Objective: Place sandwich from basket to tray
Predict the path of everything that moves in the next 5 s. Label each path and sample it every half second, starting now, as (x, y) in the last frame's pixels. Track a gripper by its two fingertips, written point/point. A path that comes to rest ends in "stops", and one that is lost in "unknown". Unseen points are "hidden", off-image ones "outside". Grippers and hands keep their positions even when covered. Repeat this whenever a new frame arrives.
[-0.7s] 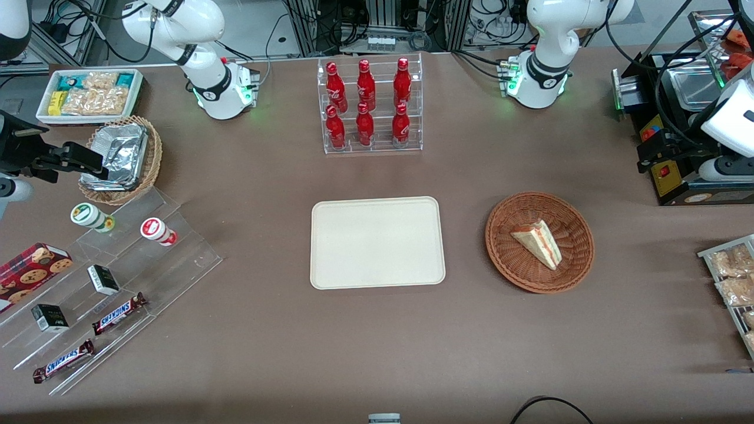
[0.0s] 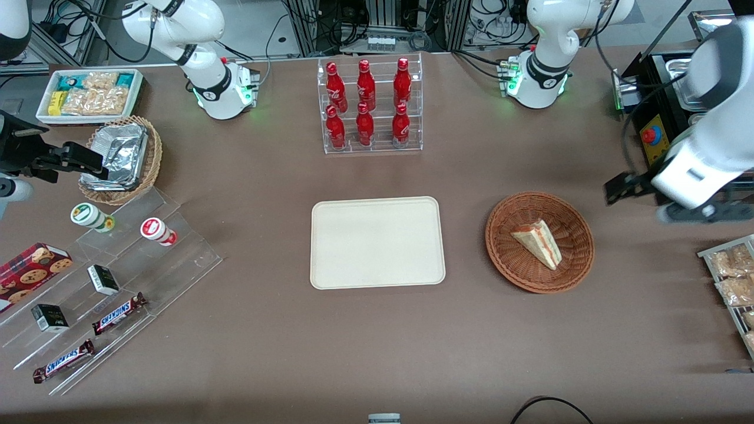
wedge sandwich: (538, 243) (538, 243) (538, 243) (538, 243) (540, 241) (501, 237) (435, 235) (386, 233) (371, 236) stops
gripper: (610, 200)/(655, 199) (554, 235)/(586, 223) (534, 241)/(559, 225) (526, 248)/(551, 233) (533, 243)/(542, 237) (534, 223)/(540, 220) (437, 222)/(444, 221) (373, 222)/(378, 222) (371, 229)/(376, 229) (370, 232)/(378, 233) (357, 229)/(389, 232)

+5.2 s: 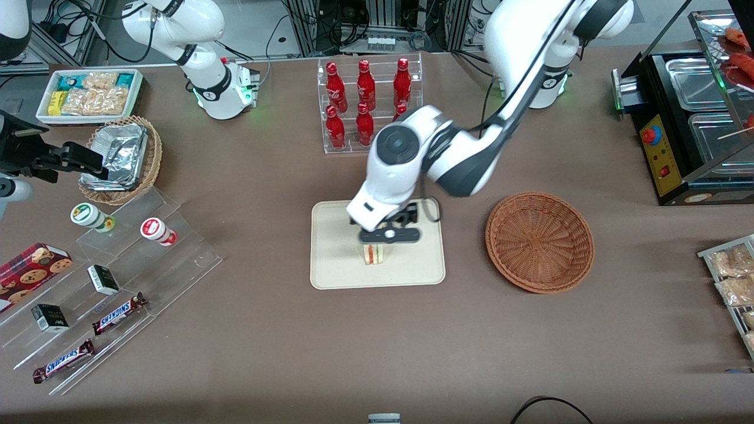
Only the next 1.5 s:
gripper: (367, 228)/(403, 226) (474, 221)/(516, 208) (573, 191)/(621, 184) (627, 154)/(678, 155)

